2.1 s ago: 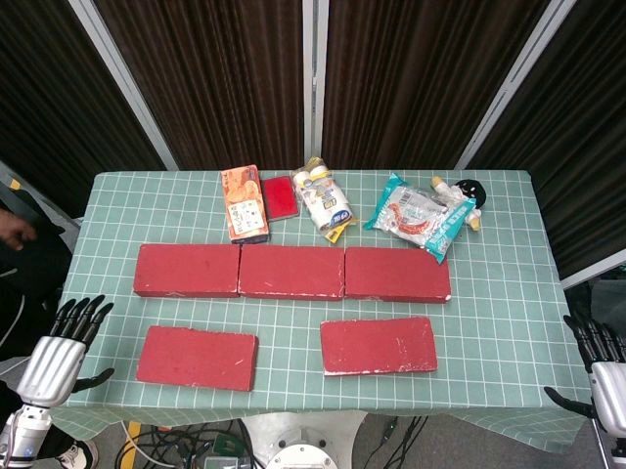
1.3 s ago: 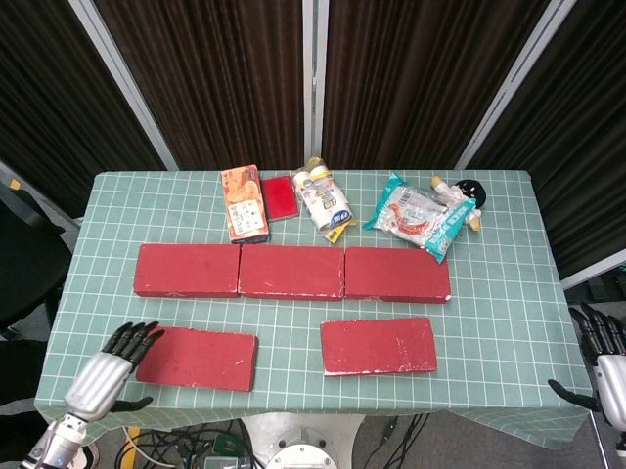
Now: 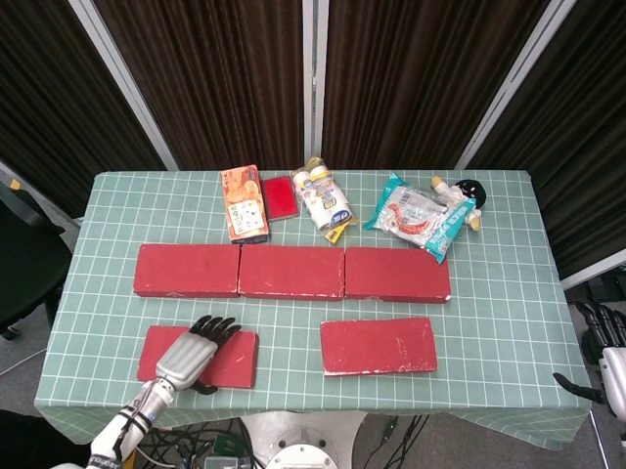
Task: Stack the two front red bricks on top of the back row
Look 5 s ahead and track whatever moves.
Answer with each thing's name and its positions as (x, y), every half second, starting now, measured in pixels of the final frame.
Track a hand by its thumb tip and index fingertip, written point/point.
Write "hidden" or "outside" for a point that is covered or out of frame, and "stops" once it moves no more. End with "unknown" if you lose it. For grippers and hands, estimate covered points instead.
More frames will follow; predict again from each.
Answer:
red brick: (198, 357) (198, 353) (197, 352) (200, 336) (207, 296) (213, 275) (219, 268) (226, 264) (230, 264) stops
left robot hand: (217, 389)/(241, 326) (217, 384)/(240, 321) (215, 383)/(238, 320) (219, 367)/(243, 304) (226, 327)/(248, 264) (232, 304)/(252, 243) (237, 295)/(257, 237) (243, 292)/(267, 234) (247, 292)/(270, 234) stops

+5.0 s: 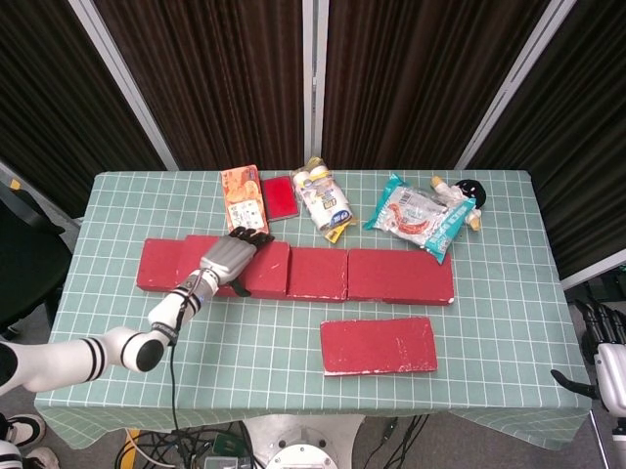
left robot hand: (250, 294)/(274, 236) (251, 292)/(275, 236) (252, 294)/(276, 236) (238, 301)/(261, 240) (178, 327)/(194, 262) (131, 364)/(139, 296) (121, 370)/(127, 302) stops
right robot hand: (551, 370)/(576, 301) (554, 371)/(578, 301) (553, 372)/(577, 301) (545, 373)/(563, 302) (503, 372)/(496, 299) (442, 377)/(409, 313) (409, 377)/(374, 318) (394, 378)/(364, 316) (389, 375)/(362, 313) (385, 373)/(359, 313) (383, 364)/(357, 305)

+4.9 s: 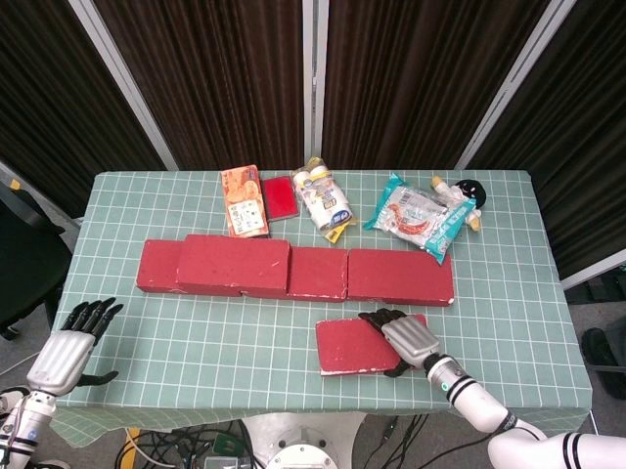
red brick with chipped white edge: (374, 345) (365, 300) (354, 265) (347, 268) (344, 268) (341, 268) (341, 268) (338, 269) stops
right robot hand: (384, 372)/(358, 315) (377, 329)/(354, 267) (365, 293)/(343, 234) (355, 294)/(336, 237) (350, 294)/(333, 236) (348, 293)/(331, 235) (349, 295)/(331, 237) (346, 296)/(328, 238) stops

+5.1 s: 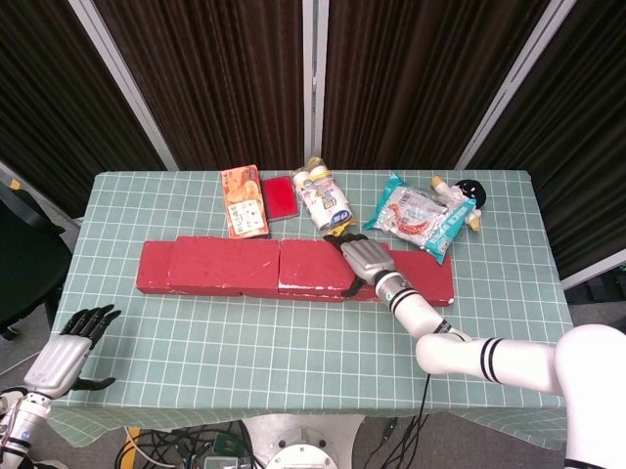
left robot hand: (115, 378)/(120, 311) (114, 379)/(120, 311) (114, 379)/(120, 312) (114, 380)/(120, 313) (114, 380)/(120, 313) (115, 376)/(121, 309) (155, 347)/(162, 281) (221, 325)/(235, 264) (239, 302)/(253, 241) (246, 298)/(261, 236) (247, 295)/(262, 234)
right robot hand: (341, 294)/(324, 236) (341, 295)/(323, 236) (344, 298)/(324, 237) (343, 299)/(324, 238) (342, 299)/(324, 239) (341, 297)/(323, 236) (353, 290)/(337, 226) (395, 278)/(388, 210) (442, 290)/(444, 217) (475, 304)/(485, 231) (475, 302)/(484, 231)

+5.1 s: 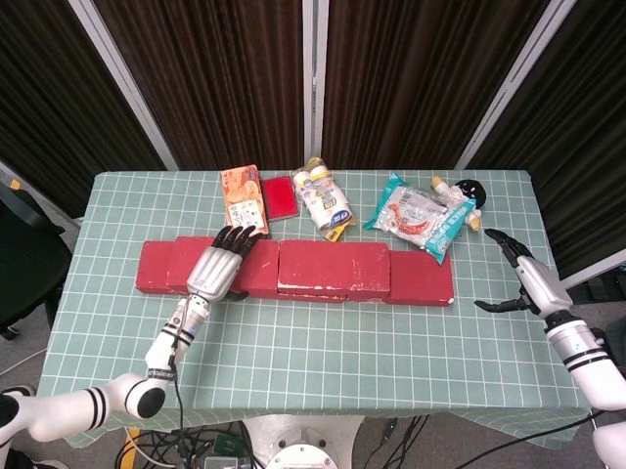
left robot hand: (247, 294)/(262, 234) (248, 291)/(261, 231) (241, 291)/(255, 231) (223, 292)/(238, 231) (217, 292)/(232, 231) (225, 292)/(240, 231) (230, 290)/(245, 229) (232, 289)/(248, 229) (213, 291)/(227, 230) (177, 293)/(186, 231) (150, 293)/(154, 229)
right robot hand: (474, 302)/(484, 231) (474, 302)/(484, 231) (474, 304)/(484, 234) (472, 305)/(481, 235) (471, 304)/(480, 234) (471, 303)/(481, 234) (471, 303)/(481, 234) (471, 303)/(481, 234) (469, 299)/(477, 231) (455, 287)/(459, 224) (425, 271)/(423, 218)

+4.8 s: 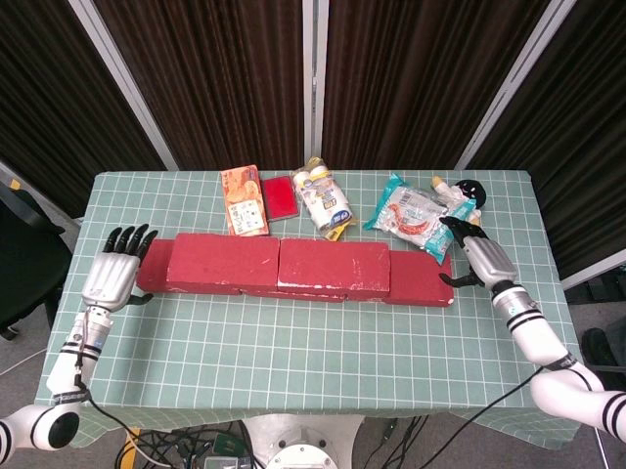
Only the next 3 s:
left robot hand: (153, 294)/(158, 231) (147, 291)/(149, 228) (142, 289)/(145, 227) (142, 290)/(144, 227) (134, 301)/(135, 236) (113, 341)/(113, 275) (89, 370)/(83, 305)
right robot hand: (439, 275)/(439, 218) (404, 267)/(398, 217) (389, 267)/(385, 214) (387, 267)/(383, 213) (409, 272)/(404, 212) (461, 320)/(453, 250) (498, 365)/(496, 296)

